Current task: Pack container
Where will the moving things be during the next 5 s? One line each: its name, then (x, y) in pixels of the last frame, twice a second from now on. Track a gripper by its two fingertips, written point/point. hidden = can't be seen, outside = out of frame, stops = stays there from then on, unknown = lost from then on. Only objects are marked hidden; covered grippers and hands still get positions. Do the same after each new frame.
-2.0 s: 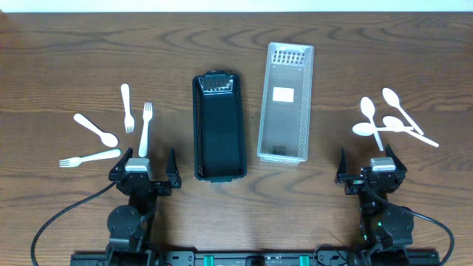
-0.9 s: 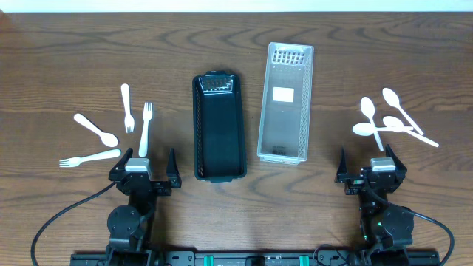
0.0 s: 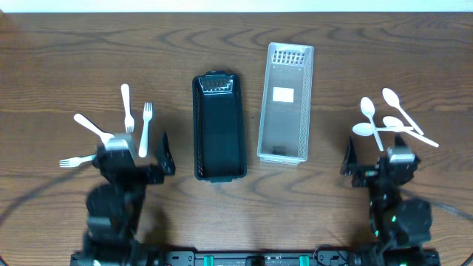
clear perforated basket: (285, 103) (285, 103) (285, 103) (285, 103) (284, 112) (283, 122) (282, 123) (281, 123) (276, 123) (270, 123) (270, 123)
robot's left gripper: (123, 134)/(165, 133) (127, 97)/(170, 93) (156, 114)/(157, 114) (159, 121)/(160, 121) (166, 140)/(167, 140) (166, 140)/(167, 140) (167, 137)/(168, 137) (167, 135)/(168, 135) (167, 135)/(168, 135) (167, 134)/(168, 134) (163, 133)/(173, 132)
robot's right gripper: (350, 137)/(395, 135) (333, 76)/(376, 71) (305, 92)/(305, 92) (288, 134)/(288, 134) (283, 165)/(283, 165) (271, 174)/(271, 174) (317, 95)/(317, 95) (319, 108)/(319, 108) (299, 107)/(299, 107) (289, 107)/(289, 107) (319, 102)/(326, 102)

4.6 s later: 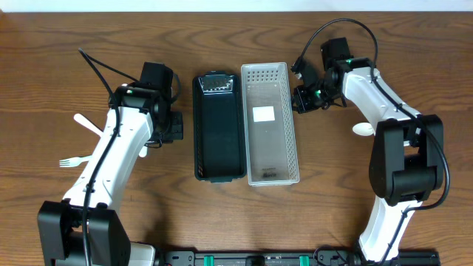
white plastic spoon: hidden hidden (371, 120) (371, 120) (371, 120) (371, 121) (371, 121) (358, 108) (295, 58) (271, 103) (273, 125)
robot's right gripper: (289, 107)/(289, 107) (331, 90)/(348, 91) (399, 83)/(428, 90) (375, 109)/(398, 111) (359, 117)/(382, 117) (358, 121)/(378, 120) (368, 124)/(371, 124) (371, 105)/(372, 105) (293, 62)/(294, 62) (271, 102)/(272, 102) (270, 112)/(279, 112)

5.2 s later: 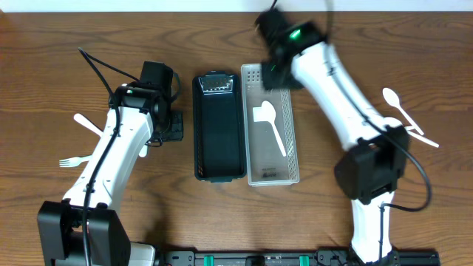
white plastic spoon: (381, 133) (381, 133) (381, 133) (381, 133) (377, 126) (377, 124) (363, 66) (295, 84) (262, 115) (257, 128) (260, 129)
robot's right gripper: (273, 82)/(291, 82) (380, 73)/(416, 72) (374, 109)/(402, 128) (365, 116)/(385, 137) (369, 125)/(375, 132) (372, 131)/(373, 131) (373, 63)/(373, 64) (290, 81)/(291, 81) (257, 122)/(268, 121) (280, 93)/(303, 92) (396, 98)/(434, 89)

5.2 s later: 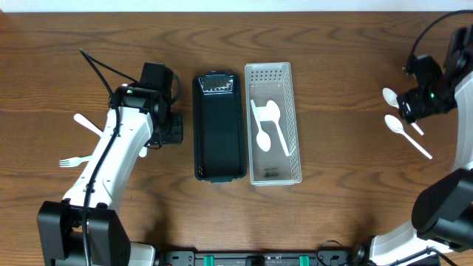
white plastic spoon: (405, 134) (405, 134) (395, 140) (385, 131) (378, 106) (343, 53) (282, 83) (274, 119) (275, 125) stops
robot's right gripper: (402, 115)/(435, 104) (390, 136)/(416, 125) (381, 143)/(404, 134) (387, 138)/(393, 136) (385, 133)/(387, 132) (351, 60)/(353, 60) (275, 97)/(276, 97) (266, 126)/(281, 125) (289, 65)/(315, 53) (418, 55)/(458, 44) (390, 95)/(416, 84)

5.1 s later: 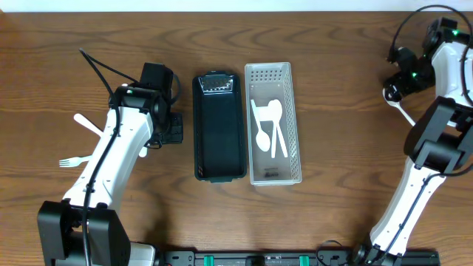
white plastic spoon: (400, 108) (399, 108) (398, 109) (380, 92) (325, 61) (277, 74) (263, 124) stops
robot's left gripper: (159, 136)/(176, 135) (159, 136)/(176, 135) (159, 136)/(176, 135) (159, 136)/(176, 135) (158, 140)/(176, 140) (157, 143)/(175, 142) (151, 141)/(171, 141) (109, 126)/(151, 124) (113, 113)/(149, 117) (133, 123)/(162, 127) (140, 124)/(166, 128)
robot's right gripper: (388, 99)/(412, 89) (386, 108)/(406, 99) (395, 113)/(401, 111) (390, 108)/(390, 108) (323, 33)/(323, 32) (269, 91)/(269, 91) (259, 106)/(273, 106) (295, 66)/(312, 67) (362, 53)/(377, 57) (363, 55)/(375, 58) (364, 56)/(375, 59)

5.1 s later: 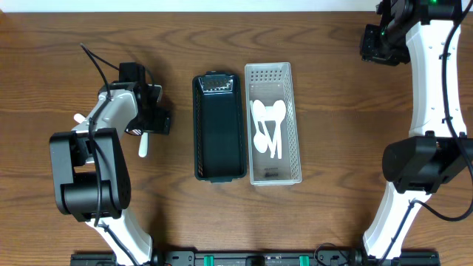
white plastic fork: (146, 129) (147, 129) (149, 129) (151, 130) (158, 115) (195, 120) (221, 137) (227, 147) stops
robot's left gripper: (140, 124)/(167, 127) (143, 124)/(164, 126) (149, 124)/(157, 125) (153, 126)/(155, 126) (143, 106)/(145, 107) (212, 114)/(214, 114) (216, 132)/(229, 134) (189, 88)/(211, 93) (80, 95)/(96, 81) (115, 106)/(125, 94) (123, 117)/(133, 105)
robot's right gripper: (364, 57)/(375, 60) (366, 58)/(377, 61) (366, 59)/(377, 61) (368, 59)/(380, 61) (369, 59)/(381, 61) (380, 62)/(390, 64) (390, 67)/(400, 70) stops

